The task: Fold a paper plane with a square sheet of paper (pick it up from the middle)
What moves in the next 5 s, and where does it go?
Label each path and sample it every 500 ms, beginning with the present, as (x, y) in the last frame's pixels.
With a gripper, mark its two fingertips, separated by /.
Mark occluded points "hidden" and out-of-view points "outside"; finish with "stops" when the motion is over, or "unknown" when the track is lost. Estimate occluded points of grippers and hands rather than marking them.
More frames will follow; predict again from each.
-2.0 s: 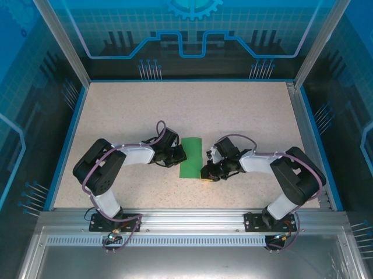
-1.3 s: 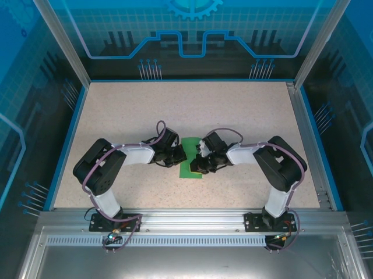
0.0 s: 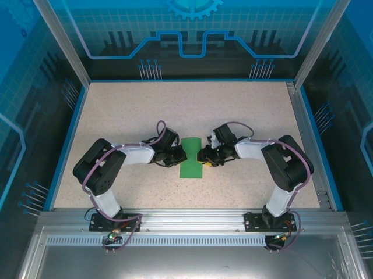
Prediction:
green folded paper: (191, 158) (190, 158) (190, 157) (191, 152) (201, 145) (214, 146) (206, 156) (204, 155) (201, 155) stops
robot's left gripper: (184, 160)/(185, 159) (183, 160)/(184, 160) (182, 161)/(183, 160) (177, 156)/(180, 154) (166, 150)/(170, 148) (154, 152)/(158, 150) (150, 153)/(155, 150) (179, 150)/(184, 147) (184, 149)/(189, 146) (191, 143)/(195, 141) (188, 147)/(191, 145)
robot's right gripper: (197, 161)/(202, 163) (195, 159)/(200, 161) (194, 159)/(198, 161) (195, 160)/(197, 161) (210, 139)/(211, 139) (210, 151)/(212, 150) (195, 159)/(202, 158) (203, 169)/(205, 170) (193, 169)/(195, 170) (211, 157)/(217, 160) (207, 161)/(214, 163)

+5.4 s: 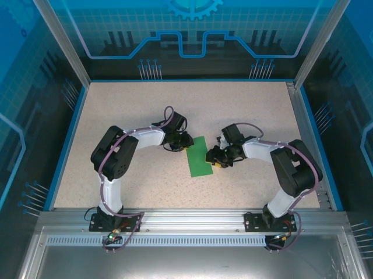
robot's left gripper: (188, 147)/(191, 145) (188, 147)/(192, 145) (188, 147)/(192, 145) (188, 147)/(192, 145) (188, 147)/(192, 145) (188, 148)/(193, 145) (186, 148)/(192, 145) (187, 152)/(193, 149) (188, 156)/(194, 153) stops
robot's right gripper: (206, 161)/(212, 164) (204, 158)/(210, 161) (204, 154)/(211, 156) (202, 156)/(208, 158) (204, 163)/(210, 166) (205, 157)/(208, 160) (203, 156)/(207, 159) (203, 156)/(206, 158) (202, 155)/(206, 157) (202, 156)/(206, 159) (203, 159)/(206, 162)

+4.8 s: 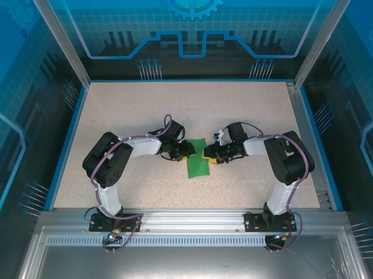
robot's left gripper: (188, 157)/(194, 154) (188, 157)/(194, 154) (187, 157)/(194, 154) (192, 159)/(203, 159) (200, 172)/(212, 180) (200, 171)/(210, 178) (202, 174)/(203, 175) (200, 168)/(201, 169) (193, 166)/(194, 166) (193, 165)/(193, 165) (190, 164)/(191, 164)
robot's right gripper: (202, 157)/(205, 159) (204, 159)/(207, 162) (204, 156)/(205, 157) (204, 156)/(204, 157) (204, 157)/(205, 158) (204, 158)/(205, 159) (204, 157)/(206, 159) (209, 151)/(215, 155) (212, 150)/(215, 152) (202, 145)/(204, 146) (200, 149)/(202, 150)

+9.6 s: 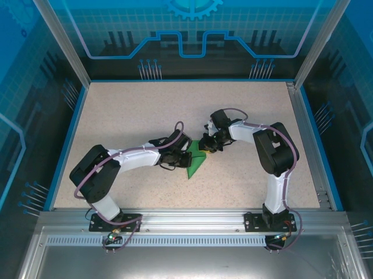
robot's right gripper: (199, 151)/(202, 151) (199, 151)/(202, 151) (199, 151)/(202, 151) (199, 151)/(202, 151) (199, 150)/(202, 151) (200, 149)/(203, 150) (206, 164)/(206, 164) (192, 173)/(192, 173) (189, 174)/(189, 174) stops

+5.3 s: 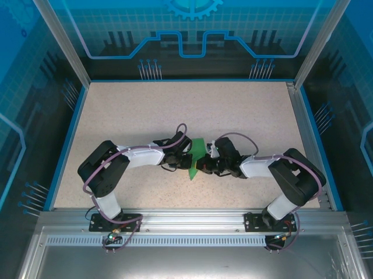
robot's right gripper: (195, 167)/(195, 167) (198, 166)/(198, 166) (201, 165)/(201, 165) (198, 163)/(198, 163) (198, 164)/(198, 164) (200, 165)/(200, 165) (203, 157)/(203, 157) (206, 157)/(206, 157) (205, 155)/(205, 155) (205, 152)/(205, 152) (202, 159)/(202, 159)

